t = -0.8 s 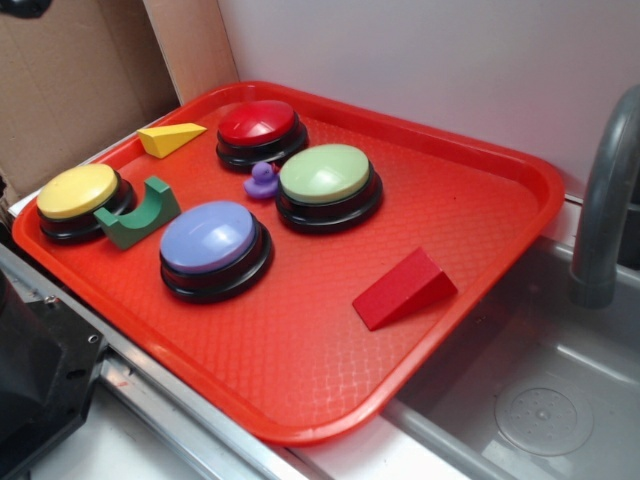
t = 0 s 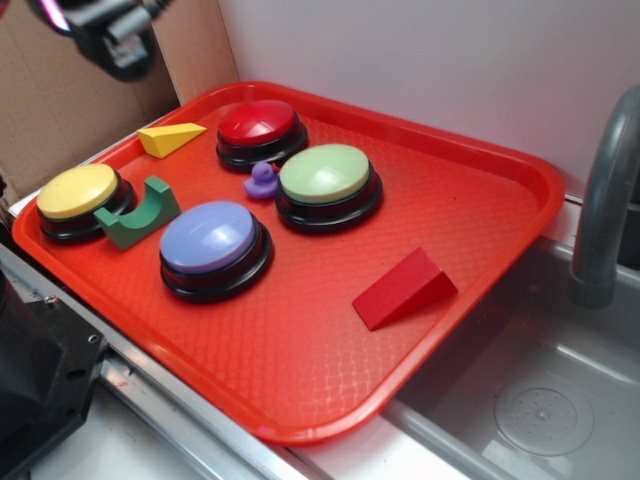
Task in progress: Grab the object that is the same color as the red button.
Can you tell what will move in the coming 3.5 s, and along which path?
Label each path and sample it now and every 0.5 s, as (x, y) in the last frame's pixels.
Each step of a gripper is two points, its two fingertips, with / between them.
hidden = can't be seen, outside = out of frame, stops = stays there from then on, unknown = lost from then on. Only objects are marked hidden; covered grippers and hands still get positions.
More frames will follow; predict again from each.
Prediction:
red wedge block: (405, 290) (405, 290) (405, 290) (405, 290) (405, 290) (405, 290) (391, 280) (342, 278)
robot's right gripper: (87, 22)/(132, 55) (253, 125)/(299, 175) (348, 233)/(390, 287) (383, 267)/(428, 324) (391, 267)/(441, 313) (383, 266)/(432, 308) (374, 271)/(412, 300) (348, 267)/(387, 294)

